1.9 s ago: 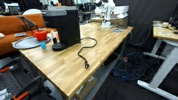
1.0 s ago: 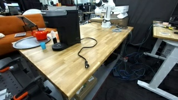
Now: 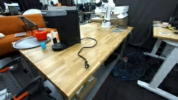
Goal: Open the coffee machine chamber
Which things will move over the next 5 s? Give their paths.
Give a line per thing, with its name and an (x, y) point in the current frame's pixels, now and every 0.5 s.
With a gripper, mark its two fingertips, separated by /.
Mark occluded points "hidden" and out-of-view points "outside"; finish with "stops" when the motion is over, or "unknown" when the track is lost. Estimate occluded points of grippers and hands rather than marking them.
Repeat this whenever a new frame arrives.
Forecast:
black robot gripper: outside outside outside (17, 7)/(17, 6) (22, 12)/(22, 11) (21, 13)/(22, 12) (21, 13)/(21, 12) (21, 11)/(22, 10) (24, 7)/(24, 6) (25, 5)/(26, 4) (26, 8)/(27, 7)

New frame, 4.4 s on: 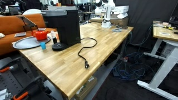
black robot gripper: (25, 4)/(26, 3) (26, 7)/(27, 6) (27, 10)/(27, 9) (27, 13)/(28, 12) (27, 13)/(27, 12) (26, 13)/(27, 12) (26, 18)/(26, 17) (30, 19)/(31, 18) (37, 18)/(38, 17) (39, 17)/(39, 16) (38, 16)/(39, 15)

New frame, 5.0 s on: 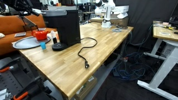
black robot gripper: (38, 16)/(39, 15) (36, 15)/(36, 14) (33, 14)/(34, 12) (33, 13)/(33, 12) (33, 13)/(33, 12) (33, 13)/(34, 12) (33, 14)/(34, 12) (35, 16)/(35, 15) (39, 16)/(39, 15) (43, 17)/(43, 16) (44, 16)/(44, 15)

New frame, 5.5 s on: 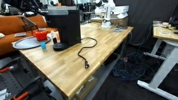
coffee machine lid with silver handle: (56, 12) (57, 10) (57, 8) (56, 7) (60, 6) stops
black robot gripper: (45, 15)/(45, 14) (45, 10)/(46, 9) (46, 5)/(46, 4) outside outside outside outside outside outside outside outside

